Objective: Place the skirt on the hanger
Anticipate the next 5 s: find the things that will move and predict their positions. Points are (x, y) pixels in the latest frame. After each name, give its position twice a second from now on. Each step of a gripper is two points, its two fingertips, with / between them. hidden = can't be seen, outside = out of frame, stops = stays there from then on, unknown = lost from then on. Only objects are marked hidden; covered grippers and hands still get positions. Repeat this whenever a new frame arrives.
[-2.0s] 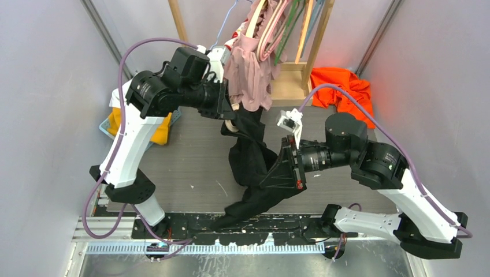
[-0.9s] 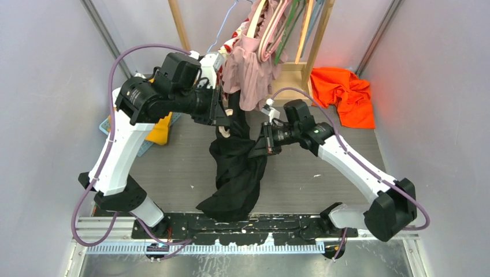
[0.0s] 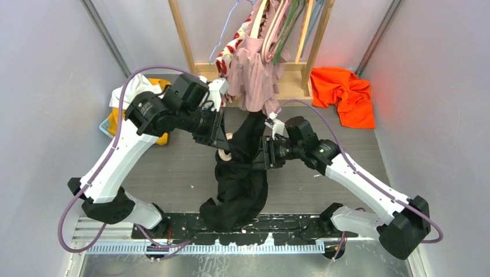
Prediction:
black skirt: (240, 176) (240, 197) (242, 196) (249, 182) (251, 177) (248, 179) (246, 184) (248, 181) (255, 168) (252, 165) (248, 170)
wooden hanger: (238, 158) (242, 174) (245, 172) (250, 160) (251, 155) (251, 156) (251, 159) (252, 158) (254, 152) (251, 146) (249, 142)
robot's left gripper: (227, 148)/(229, 148) (230, 163)/(232, 163) (234, 162)/(236, 163) (240, 143)/(241, 144) (239, 142)/(240, 142) (240, 145)/(241, 145) (241, 145)/(243, 145) (241, 145)/(243, 145) (238, 141)/(239, 142) (236, 129)/(238, 129) (233, 121)/(234, 121)
robot's right gripper: (249, 167)/(257, 166) (257, 166)/(268, 168) (255, 164)/(261, 167) (263, 167)/(263, 167) (268, 157)/(275, 155) (261, 158)/(269, 151) (252, 170)/(255, 164) (253, 168)/(253, 167) (273, 152)/(274, 152) (269, 151)/(281, 151) (271, 170)/(281, 169)

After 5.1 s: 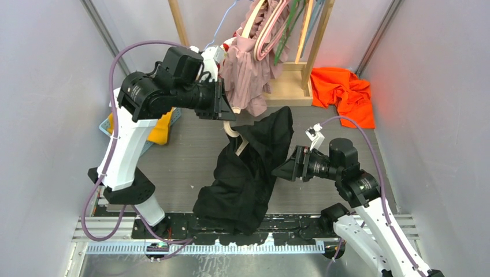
black skirt: (247, 171) (251, 156) (252, 149) (253, 147) (251, 145) (250, 144) (251, 143) (256, 139) (261, 140) (257, 138) (255, 143)
wooden hanger: (248, 142) (250, 126) (250, 122) (250, 121) (248, 119) (247, 118) (248, 118) (248, 118) (247, 119) (248, 120) (247, 125)
robot's left gripper: (233, 117)/(234, 117) (233, 102)/(235, 102) (233, 98)/(234, 98) (232, 96)/(233, 96) (230, 94)/(231, 94) (229, 94)/(231, 94) (231, 94)/(232, 94) (229, 99)/(231, 99) (228, 106)/(229, 106) (228, 109)/(230, 109) (227, 118)/(228, 118)
robot's right gripper: (272, 171)/(282, 171) (267, 174)/(274, 176) (266, 178)/(272, 179) (267, 174)/(273, 175) (273, 179)/(281, 180) (276, 174)/(283, 174) (259, 169)/(265, 171) (272, 150)/(272, 150) (284, 141)/(285, 141) (282, 146)/(283, 146) (288, 139)/(300, 142)

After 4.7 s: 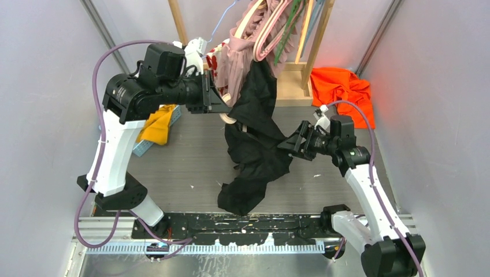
black skirt: (256, 138) (254, 148) (253, 153) (250, 154) (248, 154) (246, 152) (238, 156) (242, 155) (241, 152) (236, 147) (236, 145)
wooden hanger: (246, 121) (247, 128) (248, 132) (248, 132) (247, 132) (247, 131) (240, 132) (245, 129) (245, 127) (241, 127) (241, 126)
robot's left gripper: (227, 110)/(229, 110) (228, 120)/(229, 120) (234, 118)/(236, 118) (235, 118)/(237, 118) (236, 119)/(238, 119) (239, 120)/(241, 120) (232, 119)/(243, 117) (231, 163)/(244, 167) (234, 172)/(247, 178) (237, 180)/(253, 191) (243, 173)/(267, 186)
robot's right gripper: (279, 145)/(288, 151) (289, 139)/(299, 140) (257, 161)/(264, 158) (239, 168)/(254, 162) (237, 158)/(255, 152) (242, 150)/(248, 149) (245, 151)/(248, 150) (248, 150)/(251, 149) (243, 147)/(246, 147) (240, 149)/(243, 149) (239, 149)/(242, 149)

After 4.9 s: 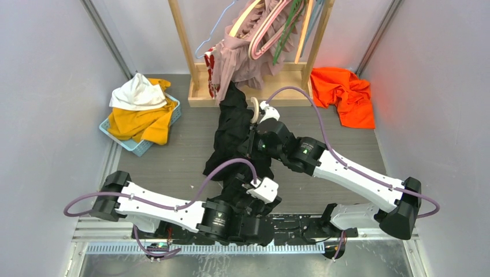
black skirt: (236, 145) (235, 141) (242, 136) (240, 135) (233, 141) (233, 146) (237, 156) (237, 170) (211, 164) (198, 145) (181, 126)
wooden hanger: (241, 126) (242, 123) (247, 119) (246, 117) (238, 122) (235, 124) (236, 131) (231, 139) (203, 128) (194, 105) (180, 79)
robot's left gripper: (244, 174)/(267, 187) (237, 167)/(257, 175) (241, 167)/(243, 168) (236, 166)/(237, 166) (225, 168)/(227, 168) (215, 169)/(217, 169) (227, 187)/(228, 188) (217, 191)/(219, 192) (198, 174)/(199, 174) (177, 147)/(179, 147) (174, 127)/(175, 127)
robot's right gripper: (239, 148)/(242, 148) (240, 148)/(243, 148) (240, 145)/(243, 145) (235, 143)/(239, 143) (233, 154)/(242, 154) (255, 142)/(275, 139) (273, 137)/(295, 134) (276, 135)/(299, 132) (272, 135)/(296, 131) stops

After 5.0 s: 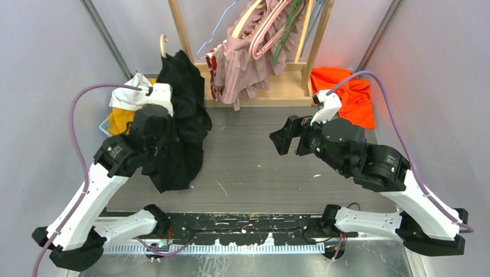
black skirt: (178, 125) (185, 112) (194, 98) (199, 96) (190, 88) (183, 77) (179, 68) (182, 56) (188, 46) (199, 51) (204, 54)
wooden hanger: (177, 76) (188, 61) (201, 49) (207, 47) (199, 38) (192, 26) (189, 17) (190, 8) (197, 2) (208, 5) (212, 5)
robot's left gripper: (172, 124)/(173, 125) (180, 104)/(181, 105) (192, 95)/(193, 96) (195, 94)/(197, 95) (189, 83)/(190, 84) (175, 70)/(176, 70) (175, 62)/(176, 63) (173, 53)/(174, 54) (182, 41)/(183, 41) (198, 55)/(200, 56) (202, 51)/(203, 52)
robot's right gripper: (271, 134)/(296, 129) (264, 125)/(289, 120) (268, 124)/(292, 120) (268, 126)/(291, 122) (269, 123)/(293, 121) (269, 118)/(292, 116) (270, 117)/(293, 115) (267, 117)/(290, 116) (269, 117)/(292, 115) (271, 118)/(293, 117) (272, 120)/(295, 118)

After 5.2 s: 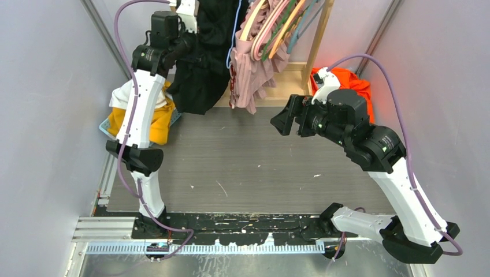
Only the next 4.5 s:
black skirt: (204, 54) (204, 56) (200, 61) (197, 57) (195, 52) stops
wooden hanger: (212, 4) (213, 7) (213, 10) (210, 13) stops
robot's left gripper: (202, 51)/(204, 51) (203, 56)/(207, 57) (186, 68)/(210, 73) (164, 92)/(191, 96) (151, 116)/(176, 113) (144, 134)/(167, 128) (151, 141)/(172, 138) (157, 137)/(177, 134) stops
robot's right gripper: (273, 120)/(295, 118) (274, 121)/(297, 119) (272, 123)/(295, 122) (260, 122)/(283, 119) (280, 94)/(301, 99) (320, 116)/(339, 128) (327, 128)/(346, 139) (327, 132)/(346, 143) (316, 133)/(336, 139) (314, 133)/(335, 138)

